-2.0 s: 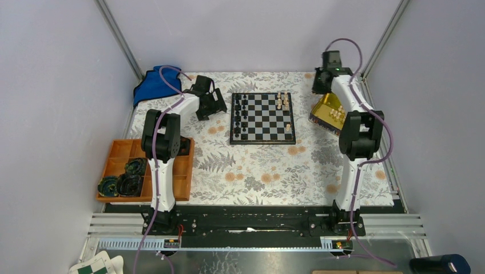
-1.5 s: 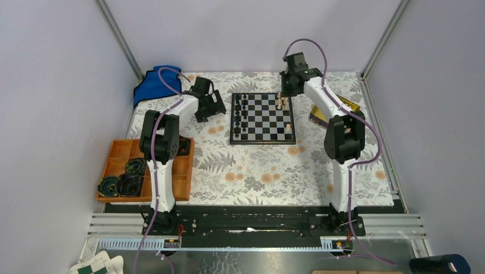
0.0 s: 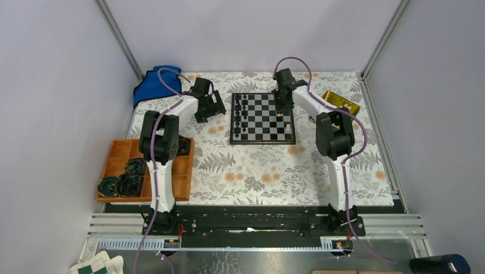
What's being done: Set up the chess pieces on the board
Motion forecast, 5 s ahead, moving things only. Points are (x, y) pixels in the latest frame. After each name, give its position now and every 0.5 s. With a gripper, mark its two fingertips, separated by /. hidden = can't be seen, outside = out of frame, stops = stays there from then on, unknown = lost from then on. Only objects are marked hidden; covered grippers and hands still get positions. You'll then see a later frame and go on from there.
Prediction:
right gripper: (278, 113)/(282, 113) (278, 112)/(282, 112) (278, 112)/(282, 112) (277, 112)/(283, 112) (277, 111)/(283, 111) (310, 89)/(316, 91) (329, 105)/(334, 107) stops

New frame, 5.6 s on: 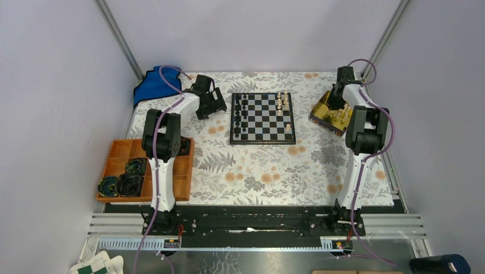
white chess pawn: (331, 112) (330, 111) (329, 112) (329, 112) (330, 107) hidden hidden hidden (280, 117) stops
right gripper: (329, 108)/(334, 110) (328, 109)/(333, 110) (327, 110)/(333, 112) (328, 111)/(332, 112) (325, 105)/(329, 106) (304, 99)/(308, 99) (295, 105)/(299, 105) (286, 110)/(290, 110) (280, 115)/(283, 115) stops

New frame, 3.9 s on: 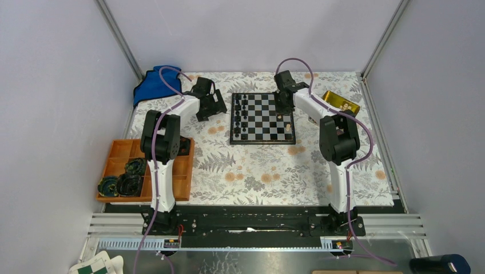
right gripper: (280, 115)/(283, 115) (279, 117)/(283, 117) (279, 118)/(283, 118) (279, 117)/(283, 117) (278, 117)/(283, 117) (278, 115)/(284, 115) (294, 113)/(300, 114) (315, 111)/(320, 113) (335, 108)/(341, 111) (337, 112)/(343, 115) (338, 113)/(343, 116)

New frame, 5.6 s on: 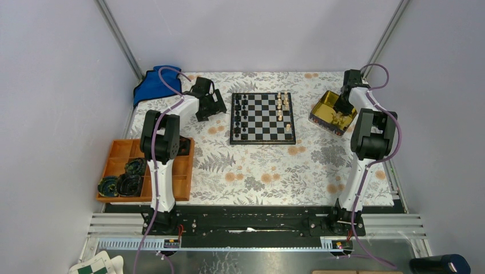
white chess rook: (339, 114) (339, 114) (339, 114) (339, 107) hidden (288, 131) (288, 134) stops
right gripper: (338, 114)/(343, 116) (338, 113)/(342, 115) (338, 113)/(341, 114) (329, 107)/(332, 108) (301, 115)/(305, 115) (287, 129)/(291, 129) (286, 132)/(290, 132) stops

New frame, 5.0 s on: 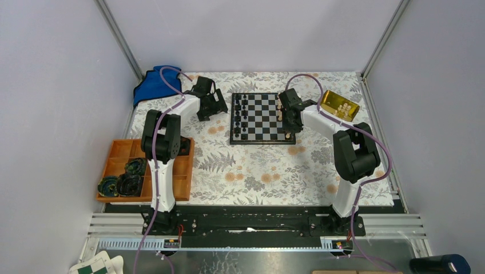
right gripper: (285, 133)/(291, 133) (303, 123)/(308, 124) (320, 112)/(326, 114) (331, 108)/(337, 111) (332, 112)/(338, 115) (333, 111)/(338, 114) (333, 112)/(338, 114) (334, 112)/(337, 114) (332, 105)/(336, 106) (324, 99)/(328, 100) (292, 105)/(296, 105)

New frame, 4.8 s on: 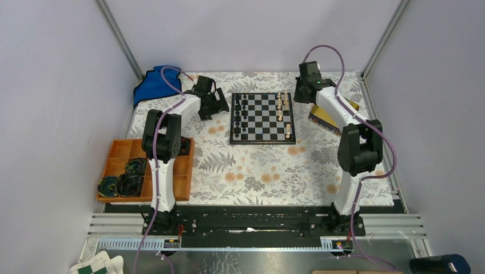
right gripper: (297, 101)/(301, 102) (282, 111)/(286, 111) (280, 116)/(283, 116) (279, 122)/(283, 122) (278, 125)/(282, 125) (278, 126)/(282, 126) (278, 125)/(282, 125) (278, 125)/(282, 125) (278, 125)/(282, 125) (277, 122)/(283, 122) (277, 116)/(283, 116)

